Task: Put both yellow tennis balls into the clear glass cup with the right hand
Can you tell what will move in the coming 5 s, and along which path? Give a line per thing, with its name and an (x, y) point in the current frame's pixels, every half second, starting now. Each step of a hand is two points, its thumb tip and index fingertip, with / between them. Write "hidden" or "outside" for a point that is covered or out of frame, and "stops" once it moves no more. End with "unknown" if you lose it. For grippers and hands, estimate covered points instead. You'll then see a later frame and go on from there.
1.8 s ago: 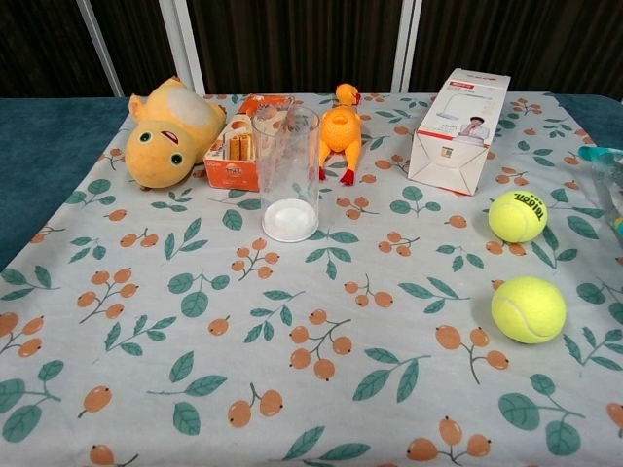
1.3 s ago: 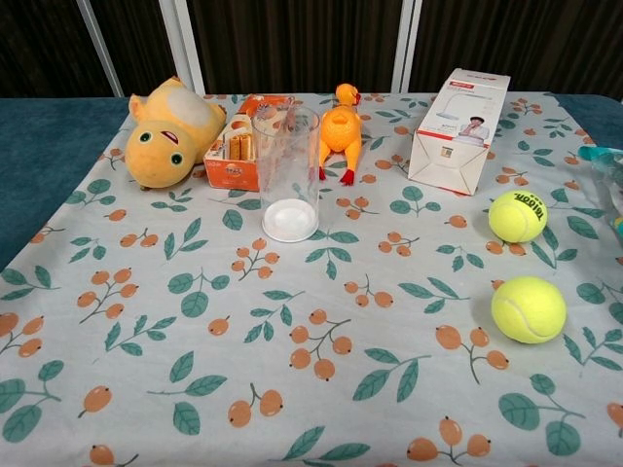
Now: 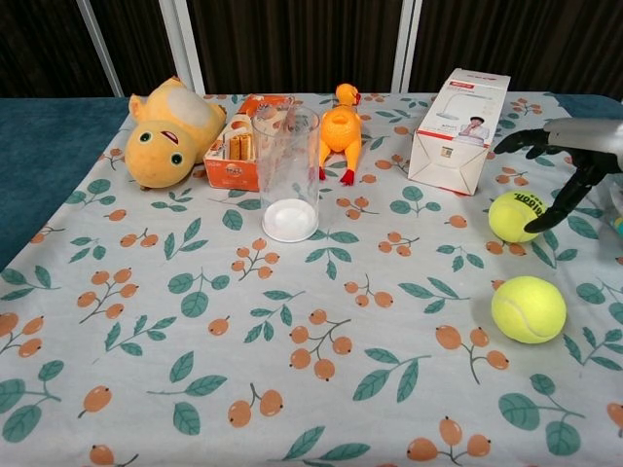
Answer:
yellow Teloon tennis ball: (518, 217) (518, 217) (515, 215) (509, 197) (485, 90) (379, 58) (315, 82) (303, 96) (298, 140) (292, 201) (293, 201)
right robot hand: (527, 230)/(494, 151) (518, 248)/(490, 187) (505, 238)/(491, 198) (497, 218)/(486, 181) (474, 117)/(458, 74) (368, 85)/(354, 31) (306, 109)/(290, 54) (294, 120)/(276, 68) (295, 115)/(276, 69) (351, 116)/(327, 68) (488, 178)/(447, 115)

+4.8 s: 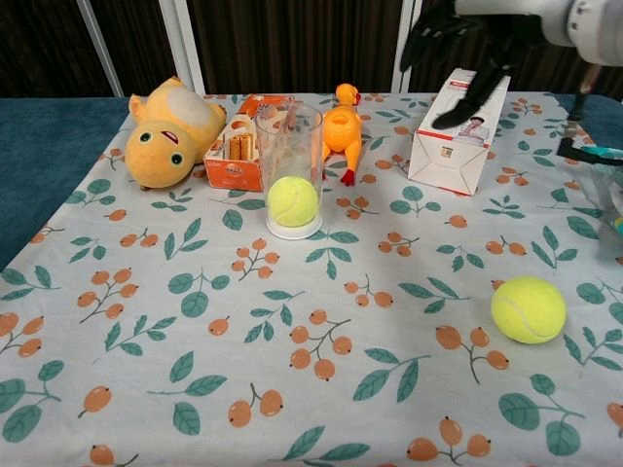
yellow tennis ball: (529, 309) (529, 309) (529, 309) (529, 309) (529, 309) (529, 309) (525, 308) (514, 243) (461, 132) (363, 79) (299, 88)
right robot hand: (434, 125)/(403, 70) (542, 244)/(491, 174) (542, 305)/(494, 235) (536, 334)/(491, 265) (522, 340)/(481, 272) (520, 348)/(480, 281) (508, 339)/(482, 293) (494, 270)/(474, 232) (441, 160)/(422, 123) (344, 105)/(327, 66) (283, 109)/(270, 68)

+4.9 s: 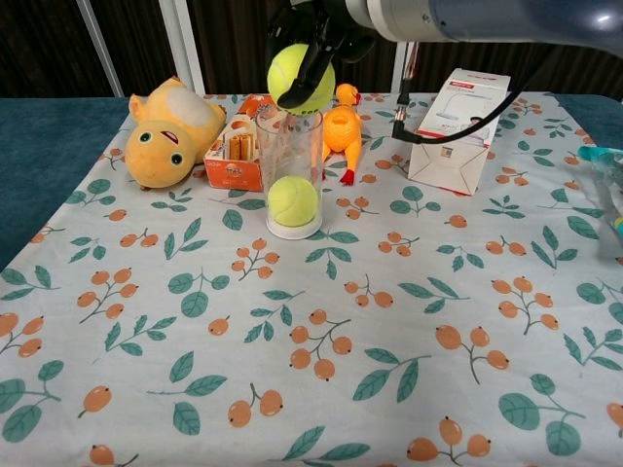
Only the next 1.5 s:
yellow tennis ball: (301, 80) (294, 119) (290, 160) (291, 160)
right robot hand: (279, 103)/(269, 63) (297, 132)/(275, 88) (301, 117)/(282, 62) (458, 74)/(418, 9)

